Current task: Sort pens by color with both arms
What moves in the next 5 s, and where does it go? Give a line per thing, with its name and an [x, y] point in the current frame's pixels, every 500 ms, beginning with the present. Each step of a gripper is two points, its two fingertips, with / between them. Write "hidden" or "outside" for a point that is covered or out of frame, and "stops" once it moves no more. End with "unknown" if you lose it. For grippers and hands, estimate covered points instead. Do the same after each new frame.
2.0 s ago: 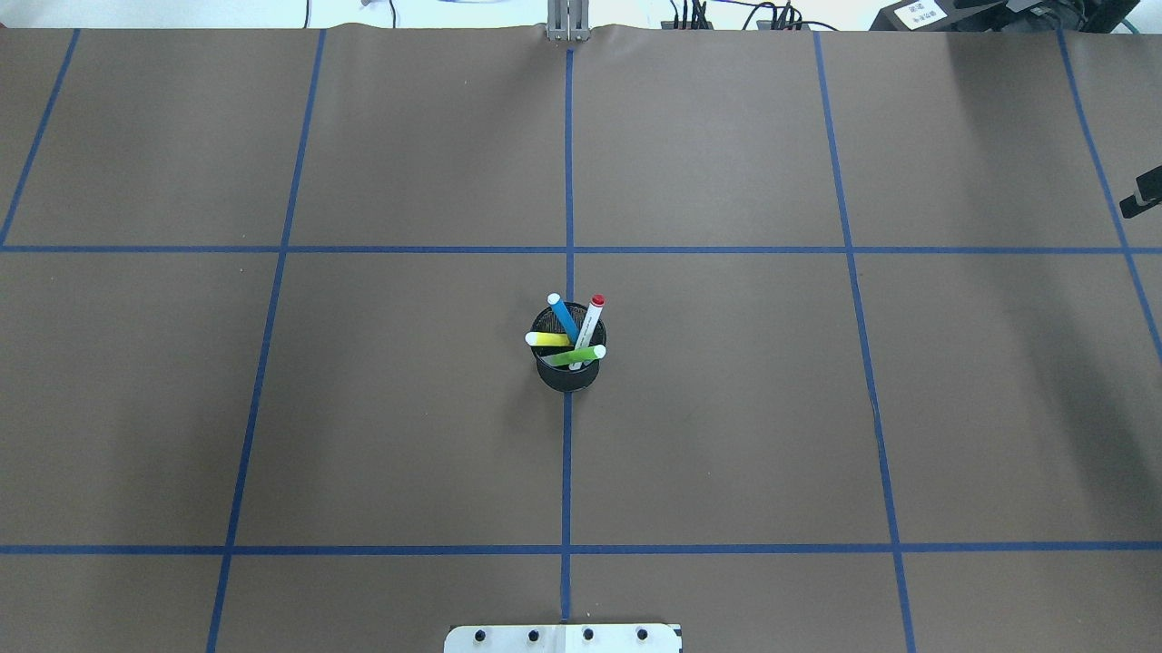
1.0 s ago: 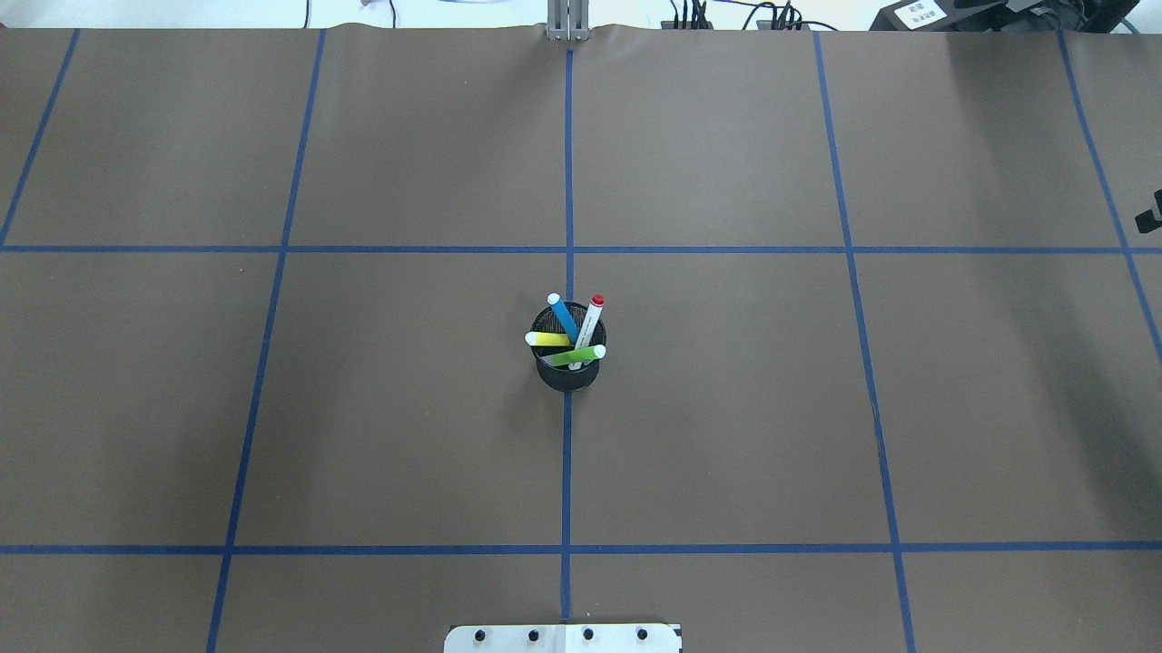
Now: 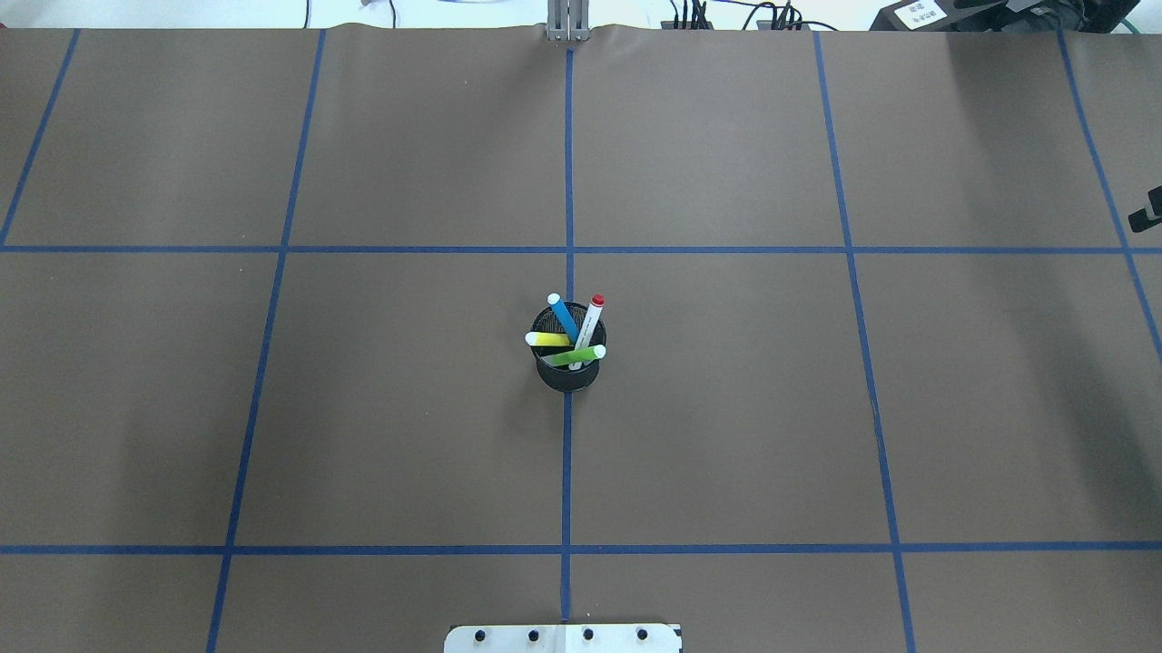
robot's right gripper: [1136, 226]/outside [1087, 226]/[1149, 226] [924, 236]/[991, 242] [722, 253]/[799, 261] [573, 268]/[649, 275] [498, 273]/[561, 278] [521, 301]/[573, 301] [533, 306]/[574, 304] [540, 306]/[576, 304] [547, 307]/[573, 305] [553, 295]/[566, 294]

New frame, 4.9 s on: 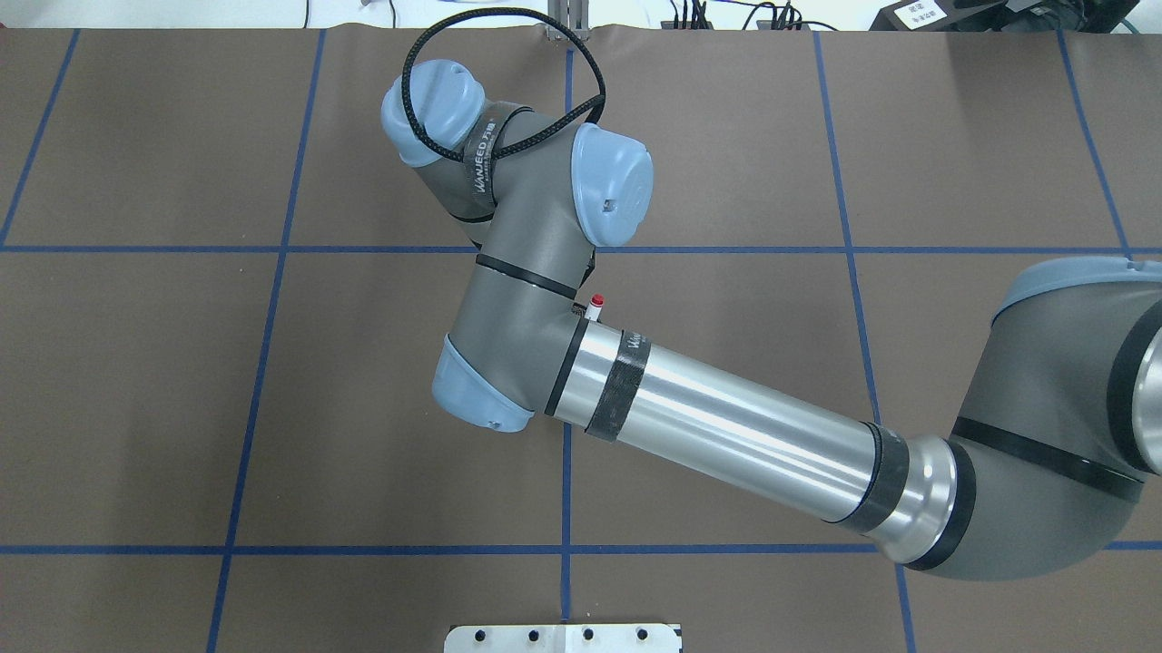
blue pen: hidden hidden hidden [663, 112] hidden [656, 139] [666, 159] [670, 174] [674, 189] stops
robot's left gripper: outside outside outside outside outside outside outside outside outside [116, 195]/[190, 169] [348, 251]/[418, 209]
robot's right gripper: [553, 300]/[566, 299] [553, 249]/[568, 247] [571, 147]/[588, 146] [668, 79]/[684, 78] [655, 77]/[669, 77] [659, 108]/[672, 108] [670, 128]/[682, 129] [675, 155]/[687, 155] [657, 158]/[708, 158] [685, 173]/[748, 173] [772, 154]/[831, 158]

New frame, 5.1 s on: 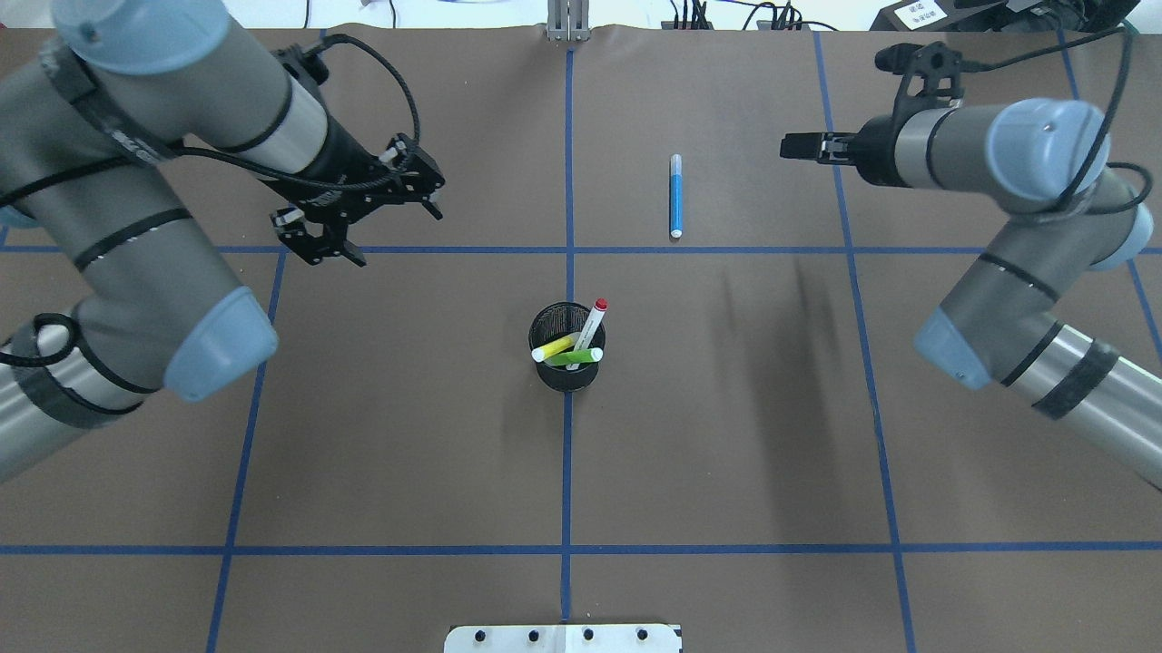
robot's left gripper: [365, 255]/[436, 213] [499, 243]/[568, 203] [568, 267]/[629, 238] [567, 305]/[624, 288] [566, 316]/[617, 302] [567, 318]/[611, 306] [572, 317]/[600, 310] [588, 318]/[588, 318] [588, 314]/[600, 311] [564, 307]/[609, 296] [556, 298]/[600, 289]
robot's right gripper: [785, 149]/[844, 154] [904, 147]/[962, 151] [976, 180]/[1029, 181] [984, 191]/[1036, 192] stops

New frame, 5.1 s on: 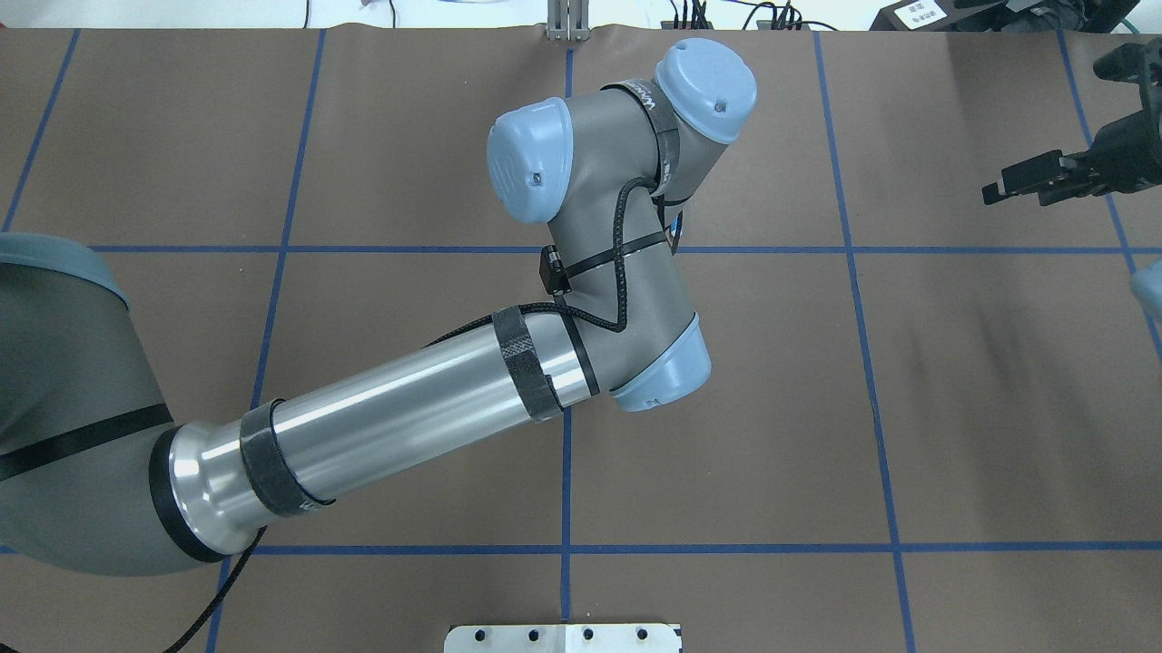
robot's left gripper: [555, 298]/[598, 289] [555, 306]/[592, 298] [568, 307]/[581, 305] [578, 289]/[590, 286] [571, 210]/[587, 206] [549, 126]/[564, 122] [561, 74]/[574, 69] [566, 100]/[578, 95] [574, 116]/[585, 112] [583, 139]/[610, 129] [596, 146]/[660, 130]
robot's right gripper: [986, 197]/[1039, 198] [987, 197]/[1039, 199] [986, 197]/[1039, 198] [986, 197]/[1039, 198] [985, 194]/[1037, 195] [983, 188]/[1036, 188] [981, 182]/[1034, 182] stops

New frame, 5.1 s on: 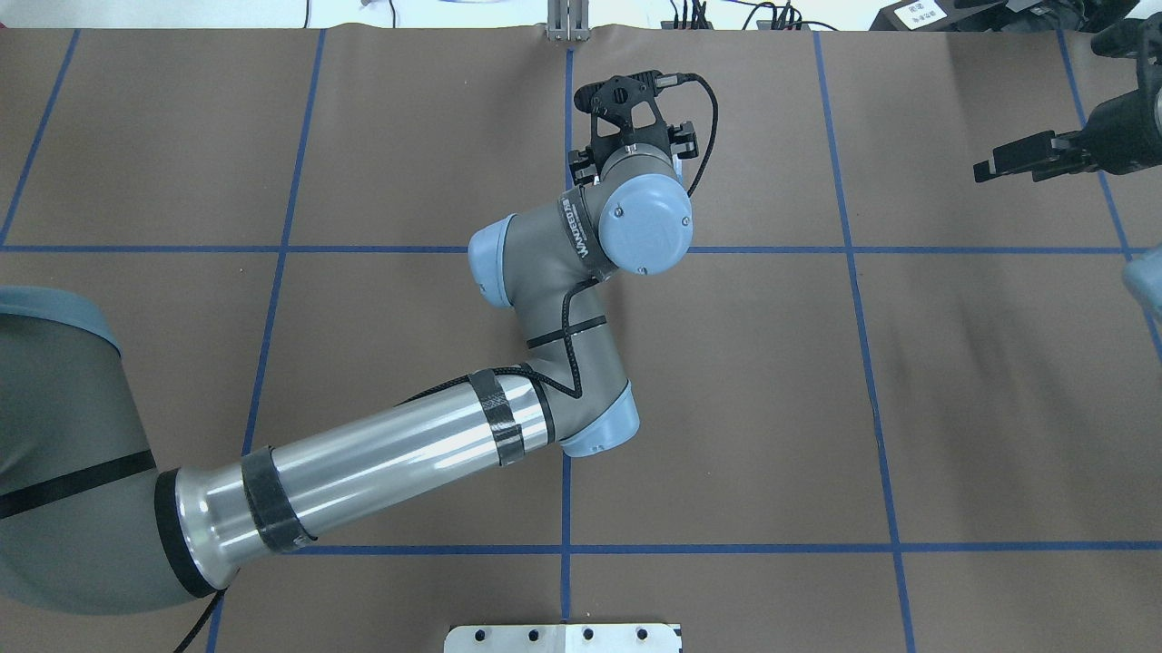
robot's left gripper: [595, 142]/[658, 127] [510, 116]/[576, 110] [339, 125]/[407, 128] [204, 145]/[271, 152] [187, 145]/[255, 150] [187, 145]/[256, 150] [188, 146]/[258, 150] [190, 147]/[260, 150] stops
robot's right gripper: [977, 174]/[1031, 173] [889, 159]/[945, 167] [736, 198]/[794, 212] [622, 278]/[685, 287] [582, 327]/[643, 334] [573, 354]/[621, 357] [576, 362]/[609, 364] [578, 354]/[600, 355] [568, 347]/[593, 349] [571, 347]/[596, 348] [580, 347]/[586, 347]

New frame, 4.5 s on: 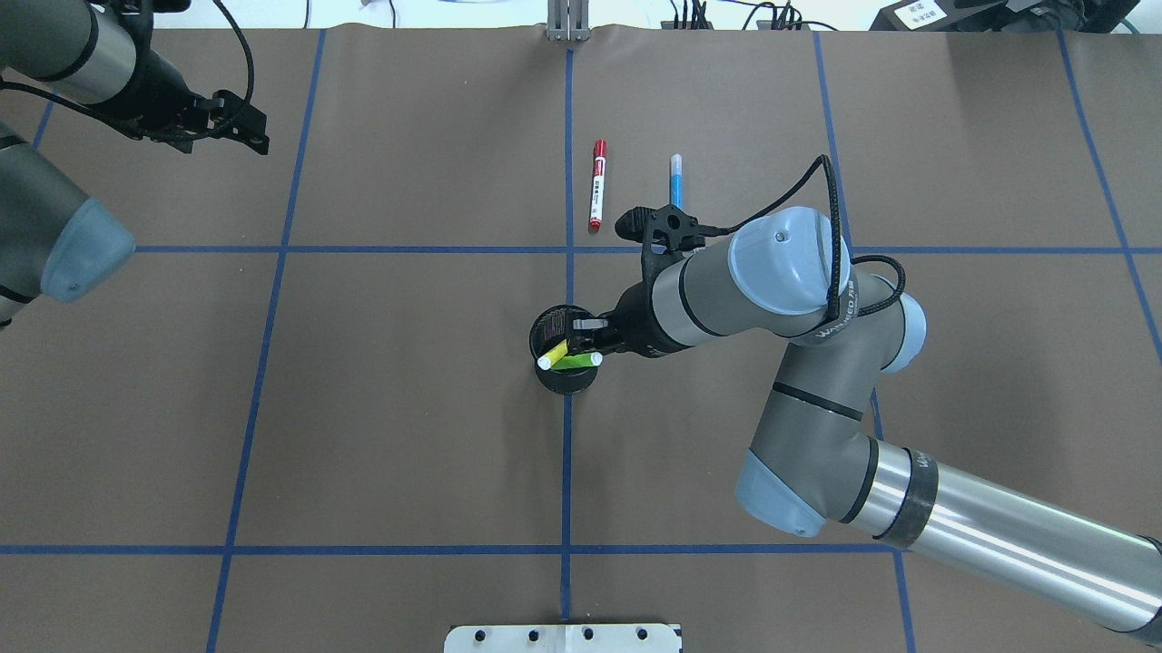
green pen: [572, 361] [571, 361] [570, 361] [570, 361] [570, 361] [570, 361] [569, 362] [567, 362] [573, 349] [596, 312] [613, 244]
robot's left gripper: [193, 146]/[263, 147] [195, 143]/[266, 144] [199, 140]/[270, 139] [200, 140]/[271, 139] [203, 138]/[275, 135] [205, 136]/[277, 133] stops
robot's right gripper: [571, 347]/[596, 348] [580, 347]/[585, 347] [581, 346]/[581, 346] [575, 344]/[595, 345] [574, 341]/[614, 344] [574, 345]/[611, 348] [575, 351]/[601, 352] [581, 353]/[593, 354] [584, 339]/[596, 340] [616, 297]/[629, 298] [632, 236]/[645, 237]

